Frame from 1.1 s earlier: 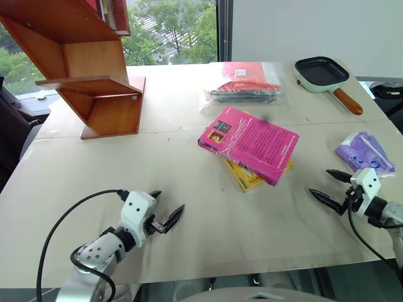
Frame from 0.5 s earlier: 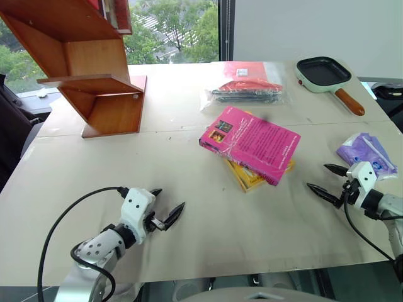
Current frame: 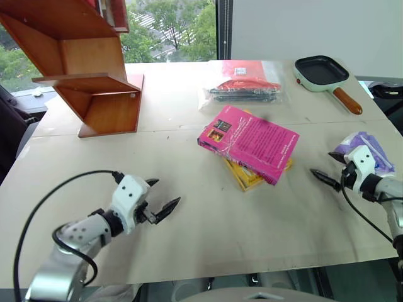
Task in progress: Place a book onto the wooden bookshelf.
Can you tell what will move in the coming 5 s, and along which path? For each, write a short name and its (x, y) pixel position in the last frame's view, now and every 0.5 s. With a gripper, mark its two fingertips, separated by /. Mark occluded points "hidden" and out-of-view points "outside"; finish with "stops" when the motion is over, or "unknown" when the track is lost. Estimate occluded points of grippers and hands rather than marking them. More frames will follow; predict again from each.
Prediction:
pink book: (249, 142) (246, 142) (246, 143) (244, 146) (240, 150) (243, 150) (247, 150) (249, 149) (239, 138) (226, 76) (172, 31)
left gripper: (159, 180)/(181, 197) (171, 144)/(188, 172) (163, 148)/(179, 177) (160, 151)/(176, 180) (163, 155)/(178, 181) (174, 162)/(185, 171) (207, 165)/(213, 155) (225, 160)/(231, 148) (219, 147)/(224, 138) (203, 84)/(211, 86) (144, 31)/(149, 45)
right gripper: (327, 153)/(310, 169) (314, 117)/(312, 120) (289, 125)/(287, 128) (273, 129)/(272, 133) (266, 130)/(267, 134) (294, 137)/(292, 146) (321, 153)/(314, 176) (325, 154)/(313, 185) (327, 143)/(313, 175) (320, 115)/(309, 145) (307, 88)/(299, 116)

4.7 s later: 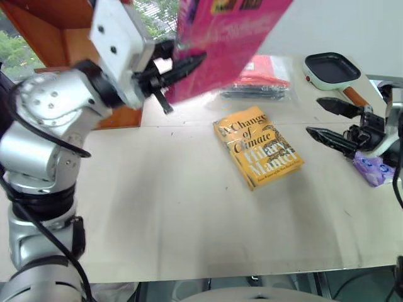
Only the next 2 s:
pink book: (222, 39) (139, 26) (101, 50) (93, 57) (97, 58)
left gripper: (195, 45)/(207, 54) (110, 21)/(110, 39) (88, 40)/(88, 57) (73, 44)/(78, 65) (49, 11)/(85, 51)
right gripper: (316, 100)/(306, 128) (300, 80)/(294, 108) (295, 76)/(289, 104) (295, 80)/(287, 108) (307, 107)/(296, 131)

